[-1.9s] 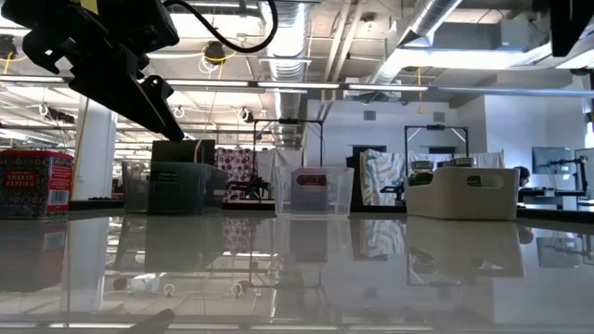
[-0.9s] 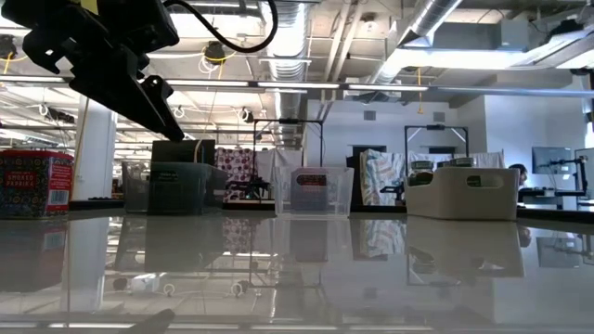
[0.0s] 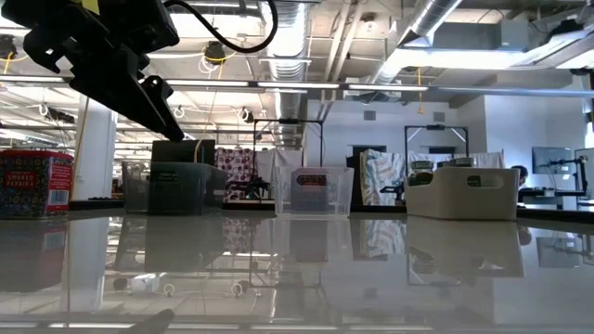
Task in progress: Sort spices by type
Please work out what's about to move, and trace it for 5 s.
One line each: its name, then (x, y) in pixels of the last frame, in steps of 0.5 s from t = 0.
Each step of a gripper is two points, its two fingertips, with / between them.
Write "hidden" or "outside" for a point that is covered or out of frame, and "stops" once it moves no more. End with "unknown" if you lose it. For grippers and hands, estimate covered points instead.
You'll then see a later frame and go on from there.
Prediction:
green-labeled spice jar: hidden hidden hidden hidden hidden (536, 109) (456, 97) (441, 116) (443, 151) (442, 175) (441, 186)
robot's right gripper: outside outside outside outside outside (553, 111)/(516, 112) (455, 99)/(442, 101) (443, 123)/(431, 123) (449, 150)/(437, 149) (451, 174)/(438, 173) (442, 193)/(430, 191)

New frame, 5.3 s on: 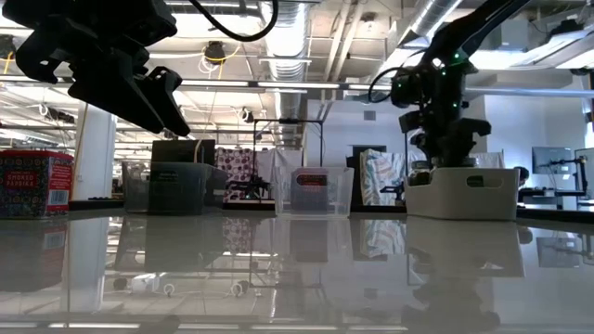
robot's left gripper: (188, 133)/(165, 130) (188, 133)/(165, 130) (188, 133)/(165, 131) (188, 133)/(165, 130) (188, 133)/(165, 131) (188, 133)/(165, 131) (187, 134)/(166, 129) (187, 133)/(166, 129) (190, 135)/(175, 129) (176, 145)/(154, 128) (110, 127)/(73, 117)
robot's right gripper: (447, 192)/(434, 191) (442, 193)/(430, 191) (440, 192)/(428, 191) (443, 193)/(428, 191) (442, 184)/(426, 182) (441, 151)/(427, 152) (473, 109)/(463, 123) (423, 121)/(424, 137) (402, 194)/(406, 191) (385, 229)/(392, 219) (386, 223)/(391, 213)

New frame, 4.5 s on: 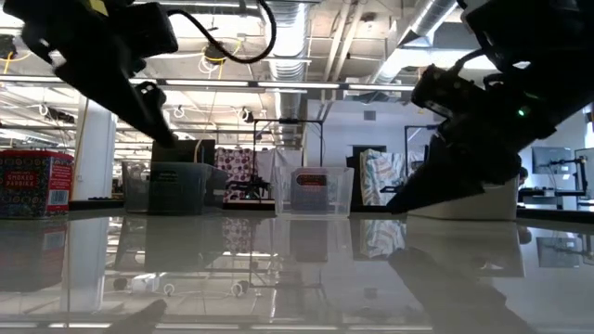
red smoked paprika tin: (33, 185) (33, 185) (33, 185) (33, 185) (33, 185) (33, 185) (33, 185) (35, 185) (48, 180) (97, 158) (174, 135)
robot's left gripper: (176, 145)/(154, 128) (110, 127)/(73, 117) (68, 141)/(25, 138) (59, 157)/(14, 160) (52, 163)/(9, 165) (50, 170)/(8, 173) (47, 173)/(5, 177) (40, 173)/(11, 176) (40, 173)/(11, 176) (90, 155)/(71, 155) (197, 107)/(189, 103)
robot's right gripper: (385, 229)/(392, 219) (386, 223)/(391, 213) (387, 223)/(391, 213) (386, 222)/(392, 214) (393, 224)/(396, 215) (393, 224)/(396, 215) (393, 224)/(396, 215) (393, 224)/(396, 215) (393, 224)/(396, 215) (403, 237)/(403, 221) (429, 255)/(420, 233)

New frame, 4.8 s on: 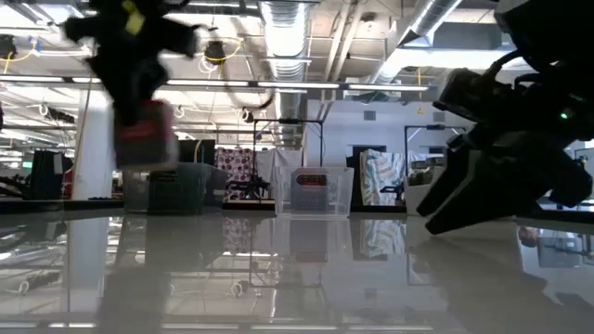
red smoked paprika tin: (146, 135) (217, 135) (287, 135) (305, 155) (310, 179) (310, 187) stops
robot's left gripper: (142, 132)/(129, 130) (265, 92)/(265, 88) (289, 133)/(290, 132) (304, 146)/(306, 145) (302, 173)/(304, 174) (303, 175)/(307, 176) (308, 173)/(314, 173) (307, 173)/(314, 174) (307, 173)/(315, 173) (296, 132)/(304, 126) (253, 90)/(255, 76)

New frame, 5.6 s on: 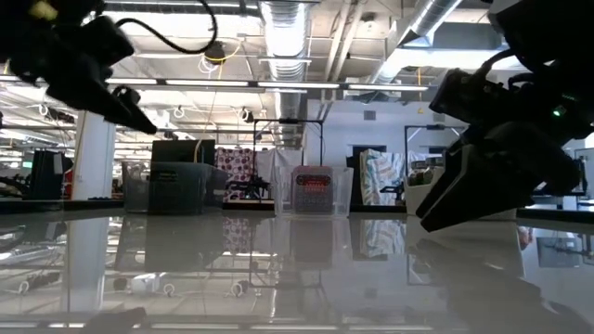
robot's left gripper: (155, 128)/(133, 118) (158, 122)/(134, 111) (158, 73)/(133, 58) (157, 87)/(132, 72) (157, 99)/(132, 84) (157, 99)/(132, 85) stops
robot's right gripper: (419, 248)/(415, 232) (412, 245)/(413, 233) (411, 244)/(413, 232) (413, 245)/(414, 235) (442, 237)/(435, 236) (431, 154)/(421, 172) (444, 114)/(436, 139) (474, 83)/(457, 110) (481, 92)/(459, 116) (481, 130)/(457, 148) (480, 141)/(458, 158)

